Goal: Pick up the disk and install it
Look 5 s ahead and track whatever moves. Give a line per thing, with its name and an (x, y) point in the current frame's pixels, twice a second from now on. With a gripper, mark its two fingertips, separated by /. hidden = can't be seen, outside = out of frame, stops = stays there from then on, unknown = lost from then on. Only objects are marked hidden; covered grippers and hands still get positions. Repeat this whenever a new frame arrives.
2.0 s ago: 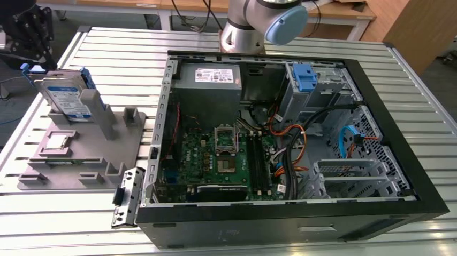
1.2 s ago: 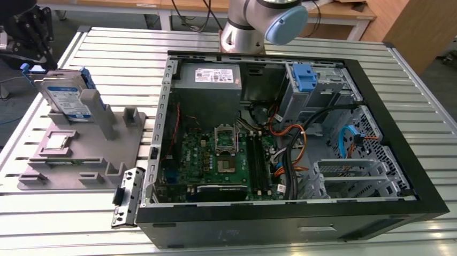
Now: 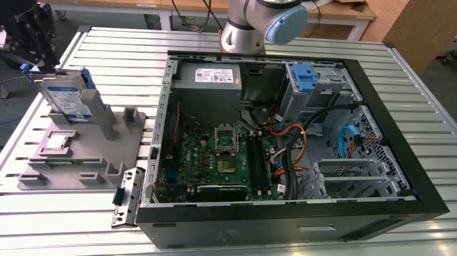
gripper: (54, 68)/(50, 74) (56, 65)/(48, 77) (57, 66)/(49, 80) (60, 70)/(52, 83) (62, 73)/(54, 87) (63, 75)/(55, 89) stops

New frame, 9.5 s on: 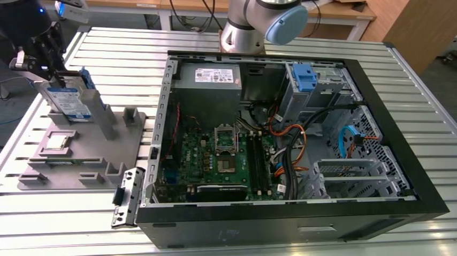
hard disk in blue caddy: (70, 97) (70, 97) (68, 94) (65, 88) (62, 82) (58, 77) (56, 73) (56, 73) (56, 73) (54, 69) (51, 65)
gripper: (65, 80)/(60, 89) (64, 80)/(60, 89) (63, 78)/(58, 87) (59, 71)/(54, 80) (53, 62)/(48, 71) (48, 54)/(42, 63) (48, 54)/(42, 63) (48, 53)/(42, 63) (47, 53)/(42, 62) (45, 50)/(40, 59) (42, 44)/(36, 53)

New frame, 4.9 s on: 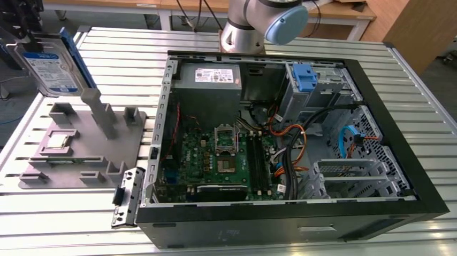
hard disk in blue caddy: (51, 66) (48, 61) (46, 56) (44, 53) (42, 51) (40, 48) (39, 46) (37, 43) (36, 40) (34, 38) (32, 34)
gripper: (43, 45)/(37, 55) (38, 38)/(32, 47) (35, 33)/(29, 42) (31, 27)/(25, 36) (30, 25)/(23, 34) (30, 25)/(23, 34) (27, 20)/(20, 29) (22, 12)/(15, 21) (22, 11)/(14, 20) (21, 11)/(14, 20) (18, 6)/(10, 14)

